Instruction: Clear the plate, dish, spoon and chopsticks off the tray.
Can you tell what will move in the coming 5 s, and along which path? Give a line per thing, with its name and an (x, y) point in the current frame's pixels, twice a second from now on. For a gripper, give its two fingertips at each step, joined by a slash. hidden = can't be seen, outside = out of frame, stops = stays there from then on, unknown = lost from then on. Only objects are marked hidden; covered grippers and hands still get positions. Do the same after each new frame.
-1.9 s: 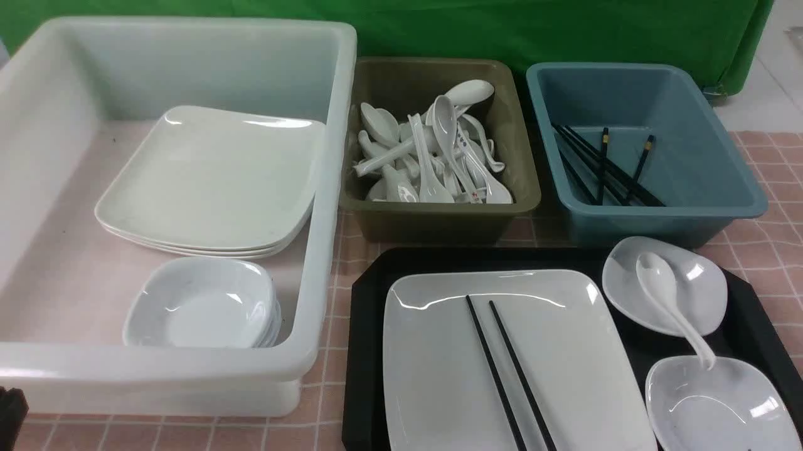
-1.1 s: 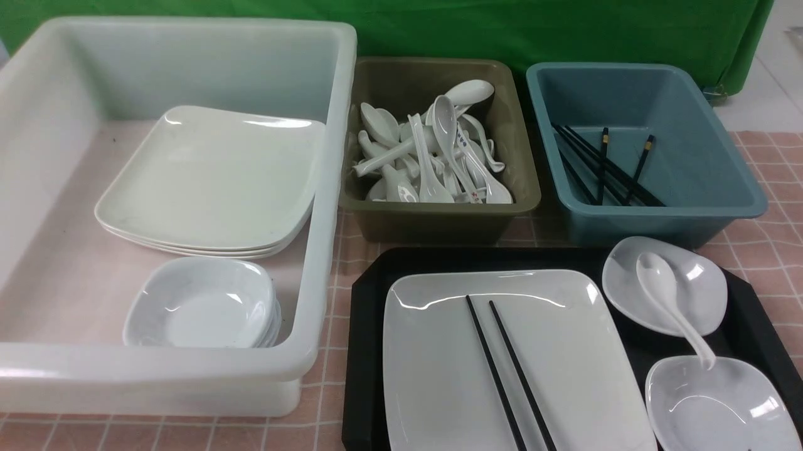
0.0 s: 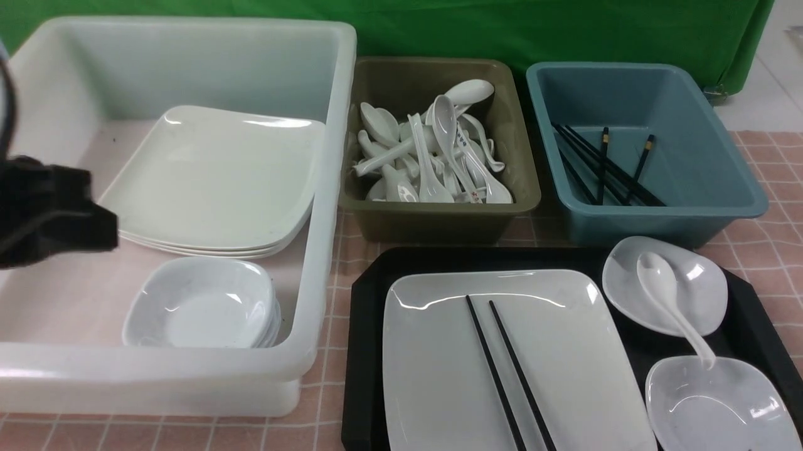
white soup spoon: (671, 303) (671, 303) (659, 290) (640, 269) (620, 248) (533, 202) (445, 156) (428, 147) (428, 147) hidden hidden
black chopstick: (497, 378) (497, 378) (497, 378) (497, 378) (497, 378) (497, 378) (497, 378) (497, 378) (509, 378) (517, 378) (517, 378)
robot's left gripper: (111, 229)/(116, 229) (385, 272)/(385, 272) (537, 228)/(537, 228) (532, 233)/(533, 233) (385, 94)/(386, 94) (286, 101)/(287, 101) (322, 129)/(323, 129) (405, 295)/(406, 296) (375, 380)/(376, 381) (383, 382)/(383, 383) (439, 377)/(439, 377)
robot's right gripper: outside (736, 296)/(744, 295) (662, 297)/(700, 292) (666, 322)/(687, 318) (594, 257)/(614, 255) (441, 89)/(460, 90) (459, 64)/(480, 65) (554, 253)/(589, 241) (512, 428)/(567, 391) (498, 432)/(545, 407) (585, 336)/(634, 303)

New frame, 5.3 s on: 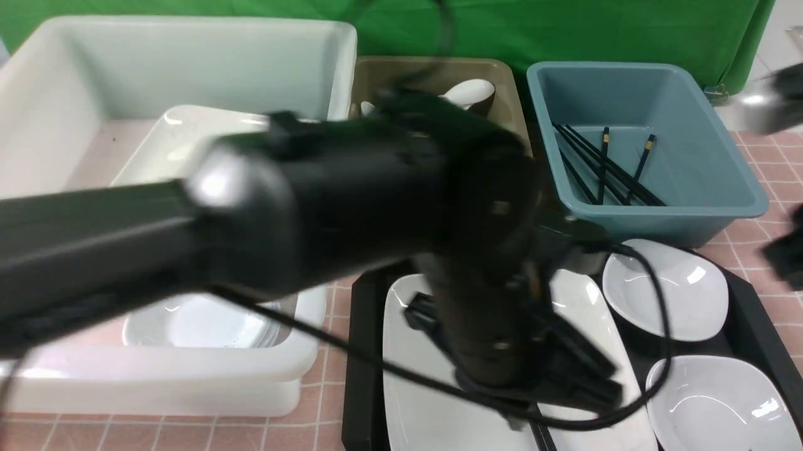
black chopstick: (517, 378) (540, 367) (564, 355) (585, 314) (598, 153) (603, 61) (592, 102) (578, 169) stops
black chopstick: (523, 380) (548, 368) (573, 355) (595, 314) (604, 153) (607, 61) (595, 102) (581, 169) stops
robot's left gripper: (517, 407)/(519, 408) (519, 446)/outside outside (610, 294)/(623, 298) (649, 86)/(660, 87) (604, 124)/(613, 124) (579, 156)/(604, 161) (556, 145)/(568, 150) (532, 180)/(533, 181) (447, 340)/(448, 341) (438, 340)/(439, 341)
robot's right gripper: (786, 270)/outside outside outside outside outside outside outside outside outside/(765, 422) outside/(699, 435) outside

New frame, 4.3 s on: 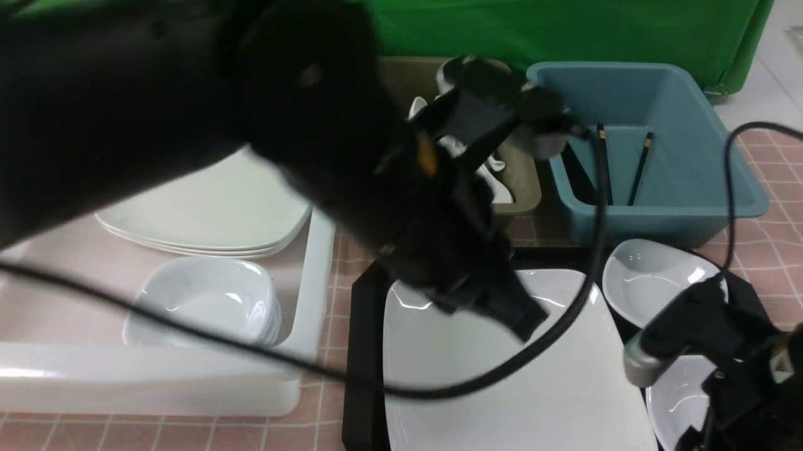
small white dish: (721, 413) (723, 411) (725, 409) (551, 291) (334, 144) (201, 253) (201, 299) stops
small white dish: (665, 289) (665, 289) (665, 289) (665, 289) (665, 289) (665, 289) (665, 289) (665, 289) (665, 289) (665, 289) (696, 300)
robot's left gripper: (493, 294)/(494, 294) (432, 349)/(433, 350) (450, 319)/(451, 320) (371, 253)/(372, 254) (48, 157)/(49, 158) outside outside (239, 261)/(239, 261) (433, 343)/(433, 344) (433, 321)/(433, 321) (457, 284)/(458, 284)
robot's right gripper: outside/(716, 440) outside outside/(709, 445) (671, 235)/(679, 229) (331, 158)/(338, 151) (190, 269)/(196, 262) (175, 309)/(212, 256) (574, 157)/(579, 153) (678, 352)/(723, 322) (649, 354)/(684, 322) (663, 332)/(673, 322)

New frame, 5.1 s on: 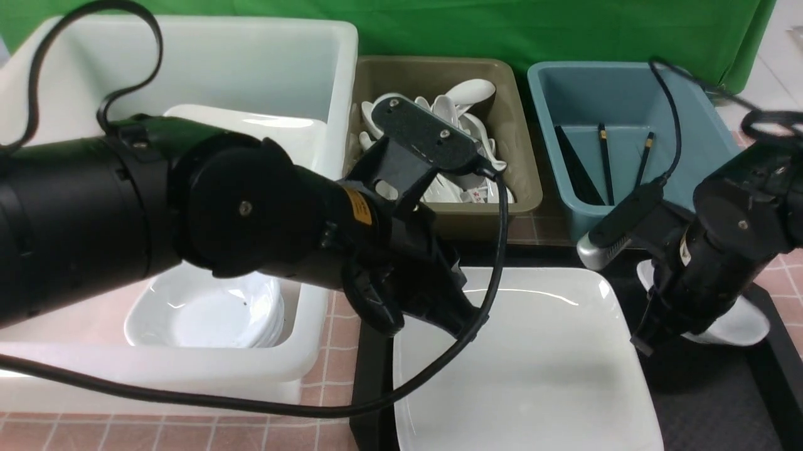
small white dish: (703, 302) (511, 288) (318, 274) (204, 271) (206, 285) (208, 296) stops
large white square plate: (521, 370) (521, 370) (521, 370) (521, 370) (521, 370) (521, 370) (521, 370) (521, 370) (531, 346) (541, 322) (526, 207)
robot's left gripper: (458, 281)/(459, 282) (272, 155)/(274, 155) outside (51, 275)/(53, 275) (55, 269)/(57, 269) (249, 261)/(250, 262) (371, 323)/(372, 324) (355, 282)/(357, 283) (353, 284)/(354, 285) (319, 280)/(320, 280) (246, 189)/(248, 189)
robot's right gripper: (667, 324)/(674, 316) (501, 142)/(507, 136) (187, 224)/(193, 218) (197, 299)/(213, 277) (216, 273)/(242, 233) (533, 87)/(536, 85) (667, 266)/(687, 265) (599, 278)/(635, 285) (571, 301)/(589, 301) (594, 260)/(602, 259) (636, 105)/(642, 104)

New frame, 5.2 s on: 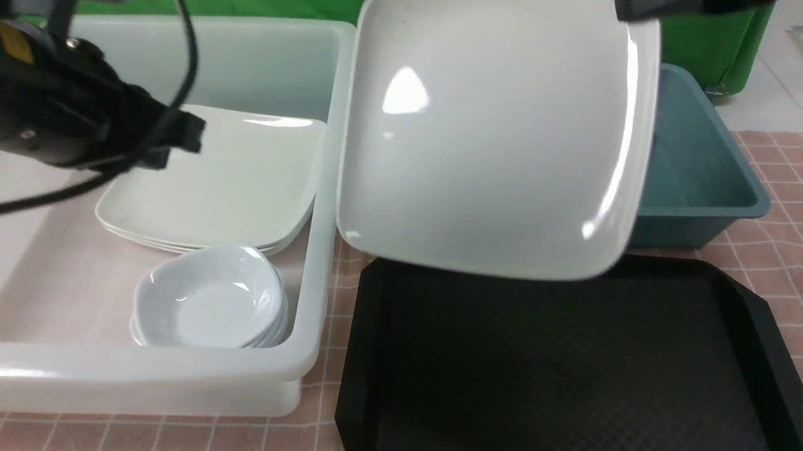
large white square plate: (497, 121) (257, 31) (196, 105) (215, 132) (198, 170) (205, 173) stops
robot's left gripper: (163, 150)/(164, 151) outside outside outside outside (60, 157)/(62, 157) (292, 173)/(293, 173) (192, 260)/(193, 261) (119, 347)/(121, 348) (118, 339)/(119, 341) (39, 295)/(41, 296)
robot's right gripper: outside outside (288, 28)/(295, 27) (290, 49)/(306, 45) (288, 47)/(308, 42) outside outside outside outside outside outside

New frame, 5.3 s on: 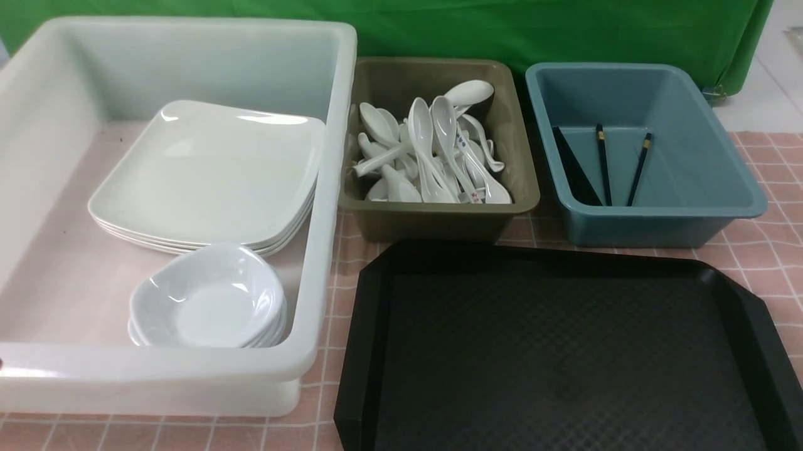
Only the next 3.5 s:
robot's left gripper: outside (24, 397)/(26, 398) stops

